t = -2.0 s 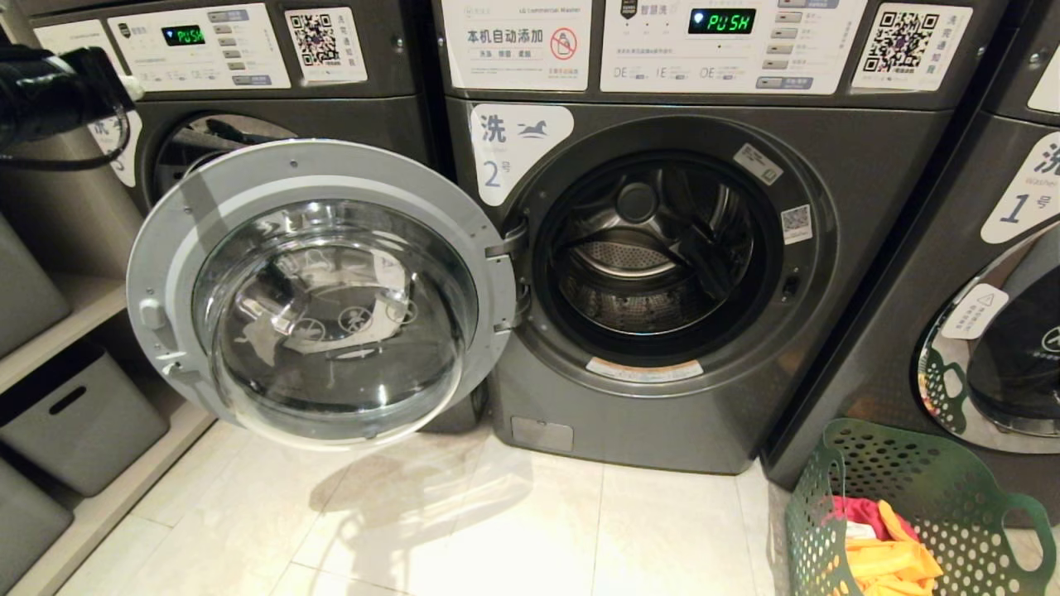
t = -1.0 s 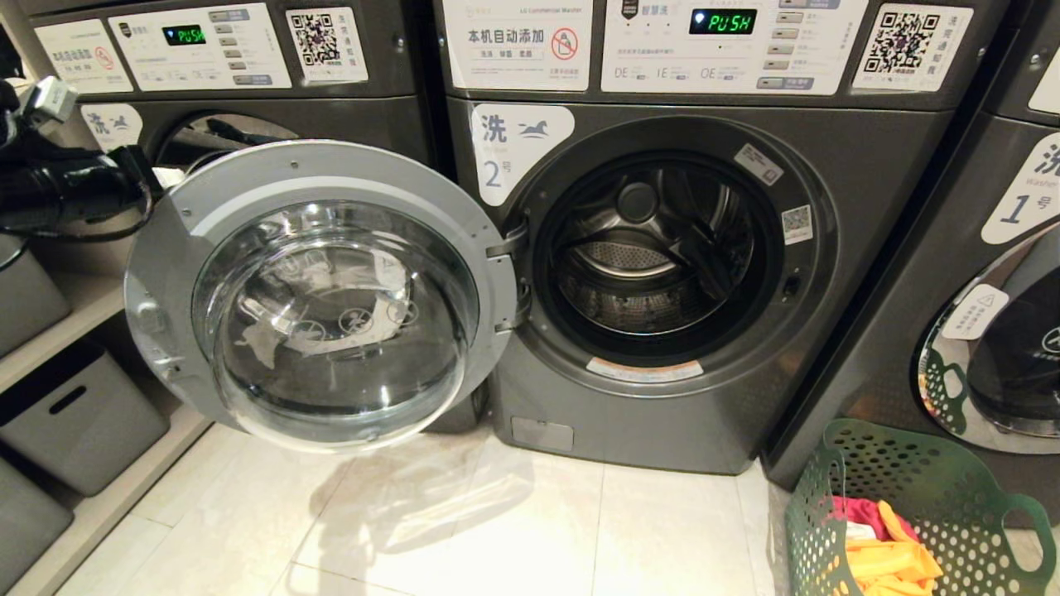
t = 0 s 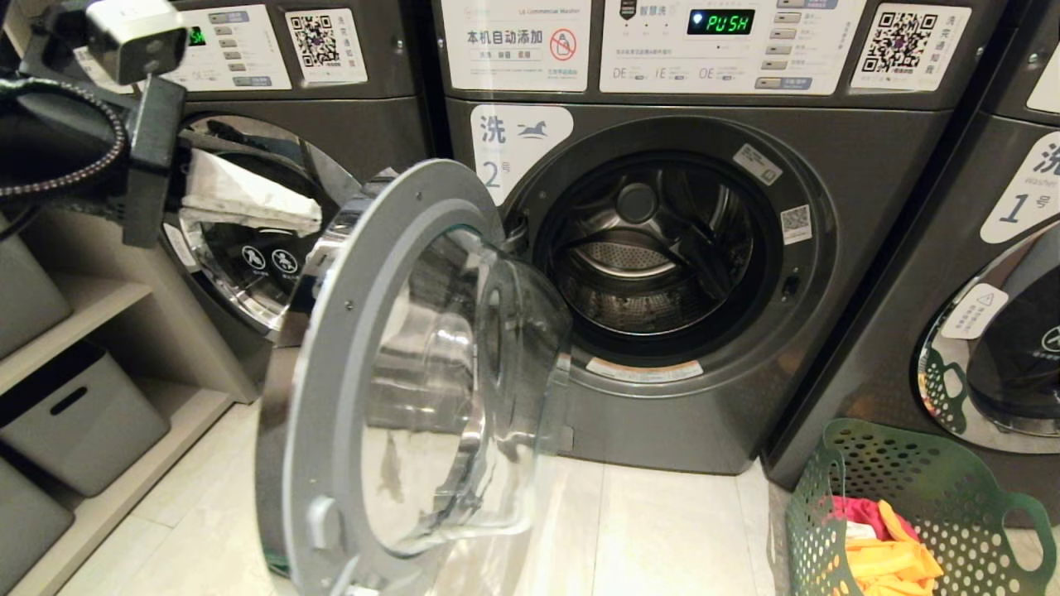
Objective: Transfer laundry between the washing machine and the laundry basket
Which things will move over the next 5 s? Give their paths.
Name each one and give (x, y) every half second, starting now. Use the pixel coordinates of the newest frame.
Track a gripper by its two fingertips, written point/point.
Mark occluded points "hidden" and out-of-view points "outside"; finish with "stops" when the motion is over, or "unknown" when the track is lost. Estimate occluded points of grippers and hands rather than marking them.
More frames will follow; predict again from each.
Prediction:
round washing machine door: (407, 394) (584, 386) (678, 277) (673, 266) (678, 278) (682, 290) (680, 286) (676, 276) (674, 268) (672, 263) (669, 258)
robot's left gripper: (323, 224)/(325, 222) (572, 252)/(575, 252) (652, 147)/(655, 147) outside outside outside outside outside outside outside outside
robot's right gripper: outside outside outside outside (867, 290)/(870, 290) (819, 307)/(822, 307) (835, 297)/(838, 296) (816, 318)/(819, 318) (821, 316)/(824, 316) (826, 313)/(829, 313) (807, 290)/(810, 290)

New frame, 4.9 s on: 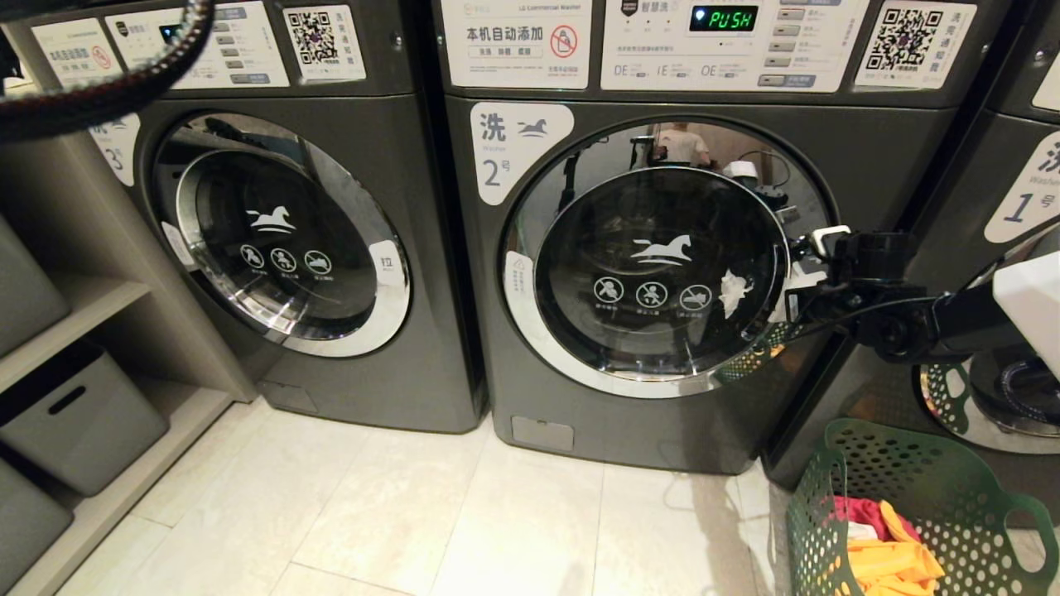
robot's left gripper: outside outside outside (145, 3)/(151, 3) (30, 230)/(36, 233) (13, 294)/(17, 296) (29, 320)/(33, 322) (81, 373)/(86, 376) (87, 412)/(92, 413) (90, 408)/(95, 408) (115, 541)/(119, 543)
robot's right gripper: (809, 290)/(812, 290) (803, 293)/(806, 293) (804, 292)/(806, 292) (838, 312)/(841, 312) (966, 474)/(970, 473) outside outside stops

